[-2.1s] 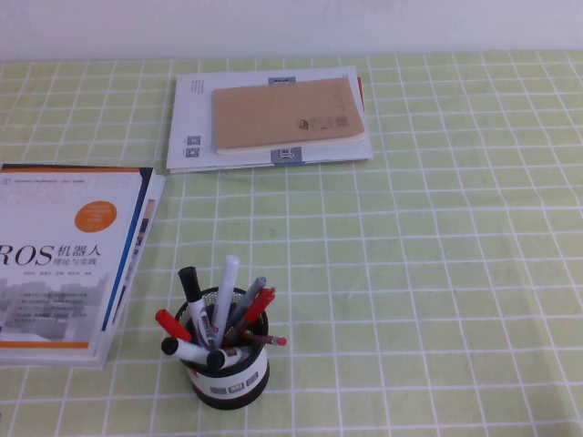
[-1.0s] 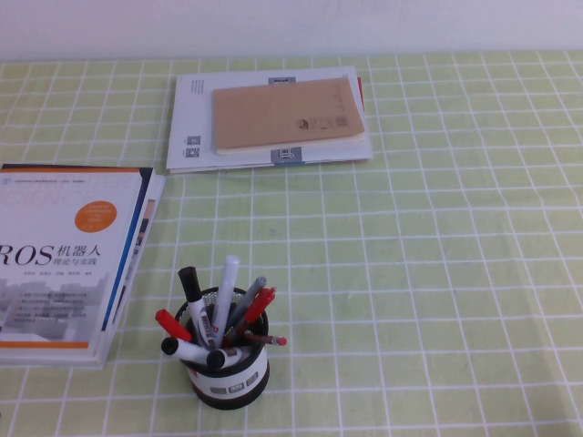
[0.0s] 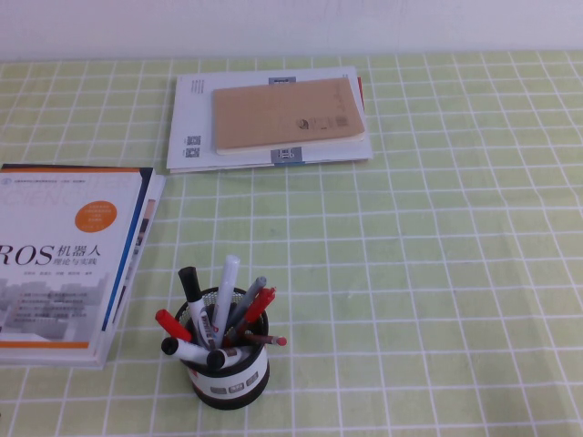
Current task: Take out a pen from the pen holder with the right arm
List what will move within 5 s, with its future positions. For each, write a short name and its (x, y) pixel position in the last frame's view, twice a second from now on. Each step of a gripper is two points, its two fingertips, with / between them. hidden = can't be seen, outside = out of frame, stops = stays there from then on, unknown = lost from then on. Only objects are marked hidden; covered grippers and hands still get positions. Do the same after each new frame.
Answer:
black robot gripper: outside outside outside (510, 256)/(509, 275) (409, 275)/(411, 293) (407, 272)/(406, 291) (381, 293)/(367, 321) (355, 314)/(327, 351) (329, 328)/(291, 372) (305, 311)/(266, 355) (287, 298)/(249, 338)

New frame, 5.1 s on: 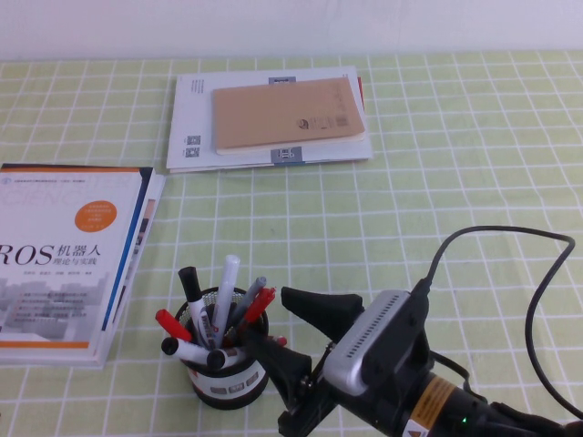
dark red pencil with eraser: (244, 339) (246, 339) (248, 342) (259, 311) (335, 255) (379, 254) (410, 269) (402, 267) (394, 266) (384, 266) (369, 267)
black robot gripper: (283, 295)/(246, 335) (272, 307)/(247, 333) (260, 313)/(249, 329) (275, 270)/(263, 285) (353, 208)/(338, 222) (384, 188)/(376, 205) (399, 180)/(401, 198) (395, 190)/(392, 203) (392, 200)/(383, 207) (388, 206)/(376, 209) (385, 206)/(371, 207)

